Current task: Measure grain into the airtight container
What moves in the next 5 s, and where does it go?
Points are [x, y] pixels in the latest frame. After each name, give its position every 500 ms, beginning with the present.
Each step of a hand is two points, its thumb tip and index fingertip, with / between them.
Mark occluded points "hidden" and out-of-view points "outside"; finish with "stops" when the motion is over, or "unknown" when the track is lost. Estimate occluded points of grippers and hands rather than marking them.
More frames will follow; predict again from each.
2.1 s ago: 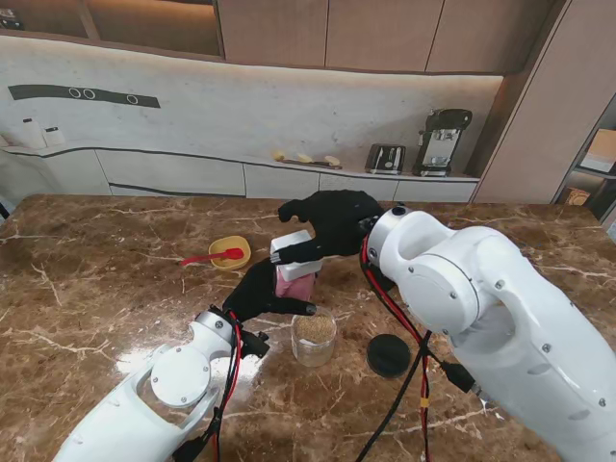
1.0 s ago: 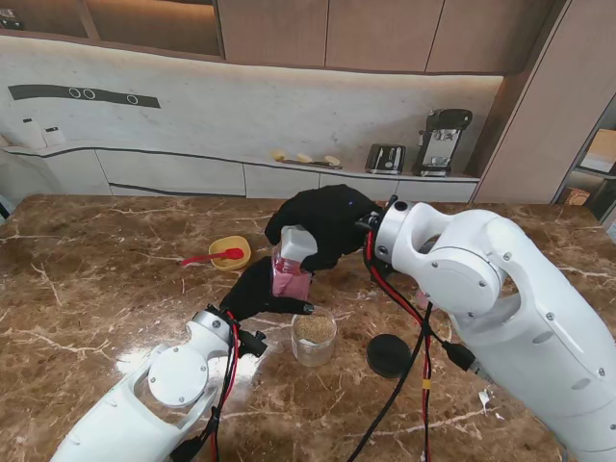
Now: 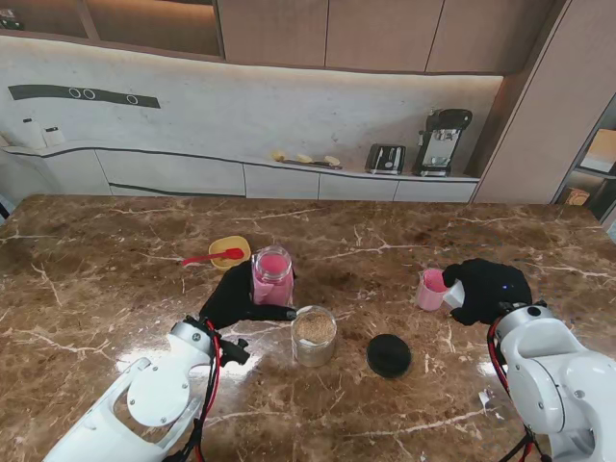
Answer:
white square lid: [465, 295] [475, 323] [473, 331] [469, 335] [469, 345] stops
right hand: [453, 314]/[448, 284] [466, 340]/[464, 314] [462, 346]/[462, 320] [454, 347]/[460, 320] [443, 343]/[462, 309] [430, 311]/[466, 269] [431, 315]/[456, 278] [426, 313]/[448, 278] [419, 307]/[440, 271] [418, 306]/[432, 267] [418, 304]/[423, 263]

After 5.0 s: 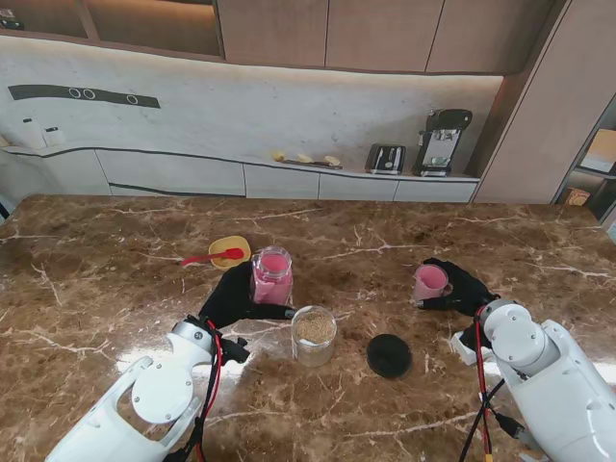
clear square jar with pink lining: [272, 277] [275, 277] [275, 277] [275, 277] [274, 276] [285, 277] [298, 279] [306, 280] stops
pink measuring cup: [429, 286] [431, 286] [432, 287] [432, 279] [432, 269] [415, 255] [393, 241] [376, 233] [365, 237] [356, 241] [348, 248]
left hand: [293, 314]/[289, 272] [293, 314]/[289, 272] [294, 314]/[290, 272] [294, 313]/[290, 272] [294, 313]/[290, 272] [302, 315]/[298, 274] [314, 318]/[310, 275] [321, 320]/[317, 277] stops
right hand: [418, 304]/[423, 263] [419, 297]/[424, 266] [417, 298]/[428, 269] [416, 293]/[429, 261] [414, 285]/[428, 249] [396, 276]/[410, 234] [372, 266]/[386, 217] [354, 263]/[367, 208] [346, 269]/[354, 211] [339, 276]/[341, 214] [336, 279]/[329, 221]

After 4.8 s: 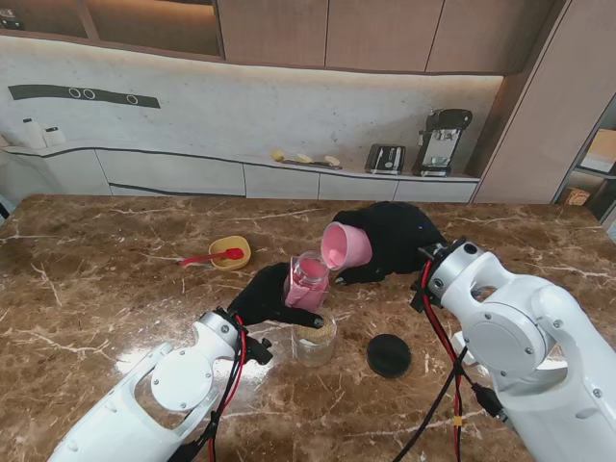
pink measuring cup: [351, 246] [344, 249] [336, 249] [328, 250] [323, 253] [321, 255] [319, 256] [318, 256] [316, 254] stops
right hand: [337, 280]/[334, 219] [335, 277]/[321, 223] [333, 274]/[312, 226] [333, 271]/[303, 229] [334, 269]/[299, 231] [335, 269]/[298, 233] [336, 266]/[295, 235] [335, 265]/[293, 235] stops

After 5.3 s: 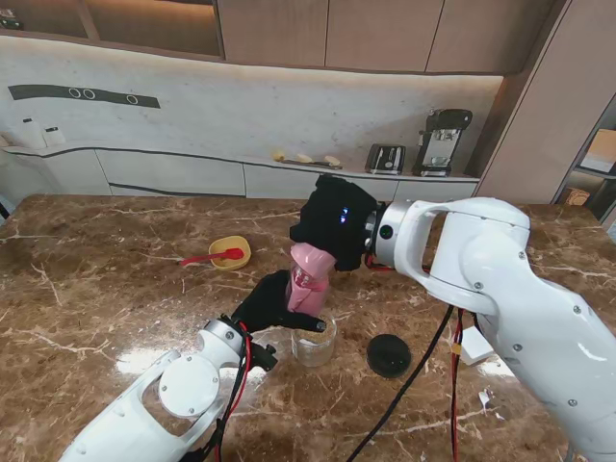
clear square jar with pink lining: [308, 288] [309, 290] [309, 290] [308, 290] [307, 287] [308, 278] [306, 272] [301, 271] [296, 269] [291, 269] [288, 270]
pink measuring cup: [316, 253] [315, 255] [313, 257] [312, 257] [313, 252] [331, 244] [360, 218] [393, 226] [407, 240] [413, 253] [415, 261]
left hand: [322, 327]/[318, 283] [324, 328]/[319, 285] [324, 328]/[319, 285] [323, 328]/[318, 285] [322, 324]/[317, 282] [323, 317]/[318, 272] [323, 312]/[316, 267] [320, 310]/[312, 264] [315, 309]/[308, 263] [310, 308]/[304, 264] [307, 309]/[301, 265]
right hand: [334, 265]/[293, 236] [334, 269]/[292, 240] [332, 268]/[291, 240] [331, 267]/[289, 240] [330, 265]/[289, 235] [340, 260]/[307, 219] [347, 246]/[344, 191] [372, 252]/[386, 206] [385, 259]/[406, 223] [392, 266]/[413, 236] [394, 268]/[416, 243]

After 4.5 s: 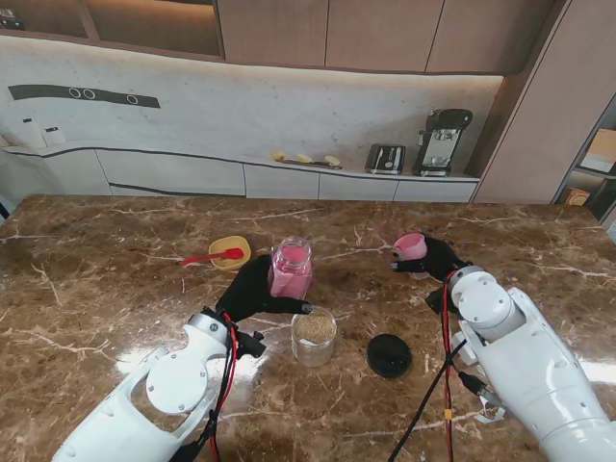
clear square jar with pink lining: [291, 269] [288, 270] [288, 271] [291, 271] [292, 271] [292, 269] [295, 269] [286, 272] [275, 275] stops
pink measuring cup: [414, 254] [415, 262] [413, 266] [421, 269] stops
left hand: [309, 308]/[303, 264] [307, 309]/[300, 265] [307, 310]/[300, 266] [309, 310]/[303, 266] [310, 310]/[304, 265] [310, 309]/[305, 264] [314, 309]/[308, 264] [305, 310]/[301, 266] [295, 311]/[294, 270] [292, 311]/[291, 271] [292, 312]/[288, 271]
right hand: [393, 267]/[414, 237] [394, 268]/[416, 244] [396, 275]/[415, 249] [404, 280]/[424, 249] [410, 276]/[424, 238] [413, 268]/[421, 224] [397, 269]/[400, 216] [419, 298]/[419, 243] [445, 331]/[443, 274] [475, 355]/[457, 299] [488, 357]/[455, 311]

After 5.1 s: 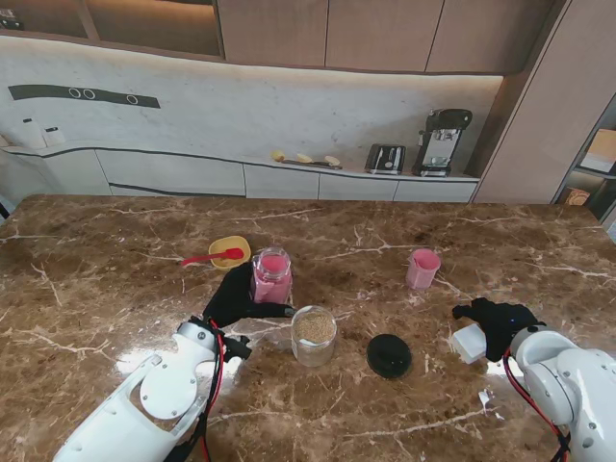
clear square jar with pink lining: [271, 277] [273, 277] [273, 278] [275, 278] [277, 279] [280, 279] [289, 280] [300, 281] [309, 283] stops
white square lid: [472, 344] [458, 333] [454, 333] [453, 334] [454, 333] [456, 318] [440, 279] [396, 255] [344, 252] [325, 258] [318, 262]
left hand: [292, 312]/[288, 271] [292, 312]/[288, 271] [292, 312]/[288, 272] [293, 313]/[290, 272] [295, 314]/[292, 273] [297, 316]/[294, 274] [305, 318]/[302, 275] [316, 320]/[311, 277] [325, 321]/[319, 278] stops
right hand: [491, 357]/[454, 314] [472, 348]/[446, 310] [458, 348]/[438, 311] [452, 351]/[434, 318] [449, 352]/[439, 316] [449, 337]/[443, 298] [433, 301]/[426, 257] [393, 279]/[379, 234] [345, 279]/[324, 232] [328, 286]/[303, 238] [323, 291]/[296, 243]

